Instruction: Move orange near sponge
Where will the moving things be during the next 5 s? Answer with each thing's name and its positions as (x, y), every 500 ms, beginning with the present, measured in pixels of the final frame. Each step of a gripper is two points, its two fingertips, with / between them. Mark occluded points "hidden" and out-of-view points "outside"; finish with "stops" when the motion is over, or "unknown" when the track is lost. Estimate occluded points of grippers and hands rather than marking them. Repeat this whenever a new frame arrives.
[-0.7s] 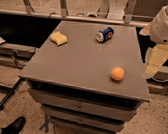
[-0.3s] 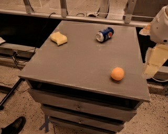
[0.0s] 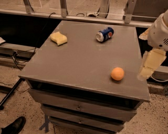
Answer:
orange: (117, 74) (117, 74) (117, 74) (117, 74) (117, 73) (119, 68) (119, 67) (100, 57) (81, 48) (66, 41) (58, 40)
robot gripper: (141, 79)/(140, 37) (130, 83)/(135, 48) (121, 84)/(128, 57) (115, 82)/(120, 65) (113, 78)/(115, 69) (115, 73)/(117, 63) (115, 72)/(117, 62) (96, 62)/(99, 52) (77, 52)/(80, 43) (62, 46)/(65, 38) (54, 43)/(57, 36)

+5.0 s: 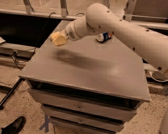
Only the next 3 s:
orange: (58, 40) (63, 39) (65, 40) (66, 41) (68, 42) (70, 42) (71, 41)
robot gripper: (54, 43)/(57, 36) (59, 42)/(62, 35) (61, 42)/(64, 36) (62, 43)/(66, 37) (61, 45)/(70, 35) (62, 46)/(77, 30) (71, 45)/(88, 24)

